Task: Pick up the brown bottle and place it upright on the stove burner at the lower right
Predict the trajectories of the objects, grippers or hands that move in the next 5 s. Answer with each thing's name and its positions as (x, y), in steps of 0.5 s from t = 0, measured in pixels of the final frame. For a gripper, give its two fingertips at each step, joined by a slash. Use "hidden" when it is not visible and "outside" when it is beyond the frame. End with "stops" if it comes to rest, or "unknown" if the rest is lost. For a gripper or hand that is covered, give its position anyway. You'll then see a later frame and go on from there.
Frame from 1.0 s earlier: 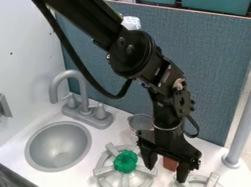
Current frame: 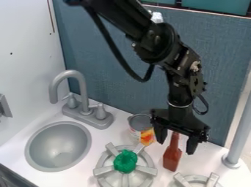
brown bottle: (172, 154) (172, 154) (172, 154) (172, 154) (171, 154) (170, 148) (180, 151) (187, 167) (194, 180) (198, 186) (201, 186)
black robot gripper: (161, 143)/(190, 154) (159, 140)/(186, 150) (157, 136)/(183, 146) (159, 138)/(180, 146) (163, 142)/(178, 147) (163, 139)/(176, 143) (171, 142)/(184, 146) (178, 159)/(192, 165) (186, 172)/(200, 180) (191, 181)/(205, 186) (195, 182)/(209, 186)

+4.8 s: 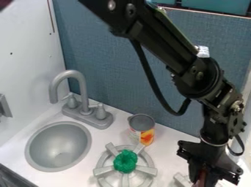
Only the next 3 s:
brown bottle: (200, 186) (202, 186) (205, 186) (207, 186) stops
black robot gripper: (194, 183)/(208, 186) (197, 181)/(211, 186) (199, 178)/(214, 185) (202, 176)/(217, 183) (202, 176)/(220, 185) (195, 172)/(225, 186) (179, 151)/(213, 161)

